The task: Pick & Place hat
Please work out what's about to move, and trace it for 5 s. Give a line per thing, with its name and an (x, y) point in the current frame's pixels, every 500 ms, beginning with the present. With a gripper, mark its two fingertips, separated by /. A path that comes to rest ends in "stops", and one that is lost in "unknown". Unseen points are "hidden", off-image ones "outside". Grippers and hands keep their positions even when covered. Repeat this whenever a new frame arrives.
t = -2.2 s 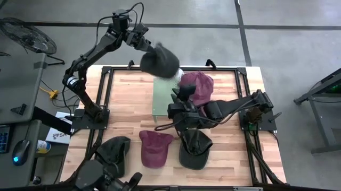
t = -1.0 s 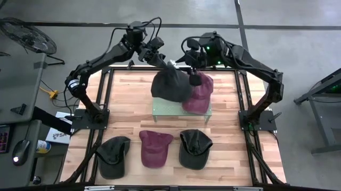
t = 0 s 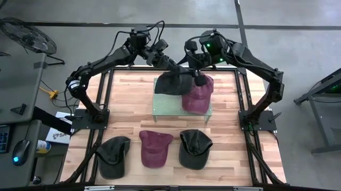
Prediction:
black baseball cap: (174, 82) (171, 77) (169, 72) (168, 66) (168, 60) (168, 62) (170, 64) (170, 69) (162, 79) (150, 92) (160, 95)
robot's left gripper: (175, 70)/(175, 70) (172, 69)/(172, 69) (160, 53)/(160, 53) (153, 41)/(151, 43) (157, 42)/(155, 48) (161, 46)/(160, 55) (164, 55)/(163, 57) (162, 63)/(162, 63) (157, 73)/(157, 73) (150, 84)/(150, 84) (155, 89)/(155, 89)
robot's right gripper: (179, 74)/(177, 65) (175, 67)/(175, 66) (173, 60)/(173, 60) (174, 52)/(174, 52) (175, 48)/(175, 48) (174, 49)/(174, 49) (175, 48)/(175, 48) (177, 52)/(178, 51) (186, 53)/(188, 49) (192, 54)/(194, 50) (193, 55)/(195, 51)

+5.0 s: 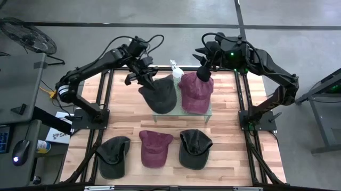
black baseball cap: (160, 95) (164, 97) (166, 97) (167, 95) stops
robot's left gripper: (155, 89)/(155, 89) (163, 89)/(163, 89) (167, 84)/(167, 84) (167, 80)/(167, 80) (168, 79)/(168, 81) (167, 77)/(166, 83) (164, 74)/(163, 80) (158, 69)/(157, 76) (154, 66)/(153, 75) stops
robot's right gripper: (193, 55)/(195, 51) (193, 55)/(195, 51) (194, 56)/(196, 52) (194, 57)/(196, 53) (194, 57)/(196, 53) (194, 56)/(197, 53) (196, 58)/(198, 55) (203, 72)/(205, 70) (205, 115)/(208, 113) (207, 146)/(210, 146) (208, 151)/(213, 151)

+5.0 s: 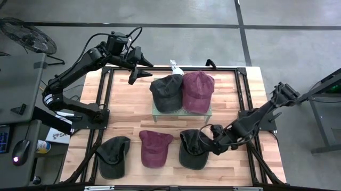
black baseball cap: (194, 149) (194, 149) (194, 149) (192, 156) (189, 162) (178, 149) (178, 132) (178, 114) (180, 105) (181, 108) (178, 112)
robot's left gripper: (153, 67)/(152, 75) (152, 67)/(152, 76) (151, 68)/(151, 76) (151, 68)/(151, 76) (152, 70)/(151, 78) (154, 74)/(149, 82) (160, 64)/(155, 72) (152, 70)/(143, 79) (158, 68)/(151, 80) (167, 75)/(160, 87) (170, 85)/(164, 97)
robot's right gripper: (208, 151)/(213, 151) (201, 150)/(209, 151) (203, 147)/(209, 148) (207, 149)/(207, 149) (198, 157)/(199, 157) (193, 140)/(193, 140) (195, 104)/(195, 104) (188, 98)/(188, 98) (191, 88)/(190, 88) (184, 91)/(184, 91) (183, 97)/(183, 97)

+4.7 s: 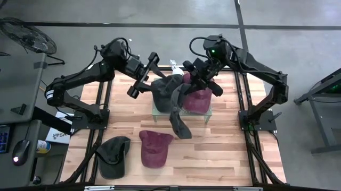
black baseball cap: (180, 110) (177, 114) (176, 115) (175, 117) (174, 117) (173, 113) (173, 109) (172, 103) (169, 90) (165, 87) (168, 89)
robot's left gripper: (167, 79)/(161, 90) (173, 90)/(167, 102) (174, 103)/(167, 113) (176, 110)/(169, 120) (174, 116)/(169, 124) (174, 117)/(174, 118) (173, 112)/(173, 112) (170, 87)/(170, 87) (166, 74)/(166, 74) (167, 72)/(167, 72) (171, 75)/(171, 75)
robot's right gripper: (185, 93)/(185, 93) (181, 99)/(181, 99) (180, 105)/(180, 105) (179, 104)/(178, 103) (178, 103)/(178, 103) (178, 103)/(178, 102) (180, 100)/(177, 97) (195, 74)/(193, 68) (209, 57)/(211, 51) (214, 60)/(217, 55) (215, 64)/(217, 58)

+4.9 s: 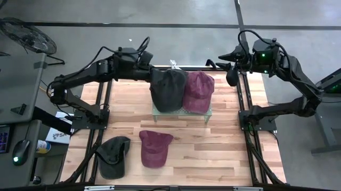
robot's left gripper: (170, 75)/(170, 75) (173, 78)/(173, 78) (173, 80)/(173, 80) (170, 78)/(170, 78) (163, 75)/(164, 75) (164, 74)/(164, 74) (165, 75)/(166, 75) (165, 72)/(169, 76) (160, 68)/(166, 73) (146, 70)/(151, 77) (137, 81)/(140, 88)
robot's right gripper: (215, 64)/(217, 58) (215, 64)/(217, 59) (216, 64)/(219, 58) (216, 64)/(219, 58) (216, 64)/(219, 58) (216, 64)/(219, 58) (216, 65)/(218, 59) (216, 66)/(219, 60) (216, 66)/(219, 61) (214, 82)/(215, 77) (205, 104)/(207, 99)

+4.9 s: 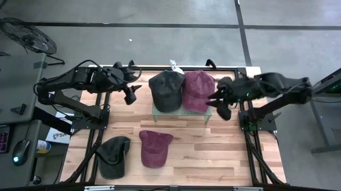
black baseball cap: (113, 157) (113, 157) (113, 157) (113, 157) (113, 157) (113, 157) (113, 157) (115, 156) (133, 151) (141, 144) (151, 139)
robot's left gripper: (138, 77)/(142, 85) (126, 106)/(129, 111) (122, 133)/(127, 135) (123, 138)/(130, 141) (123, 141)/(129, 143) (121, 144)/(126, 146) (123, 144)/(125, 144) (126, 145)/(127, 145) (132, 147)/(132, 147) (130, 144)/(130, 144) (141, 133)/(141, 133)
robot's right gripper: (207, 103)/(208, 98) (207, 104)/(210, 100) (210, 105)/(212, 99) (212, 109)/(213, 103) (212, 111)/(213, 105) (213, 112)/(213, 105) (213, 112)/(213, 105) (213, 111)/(213, 105) (212, 111)/(213, 105) (205, 112)/(205, 105) (197, 108)/(194, 101)

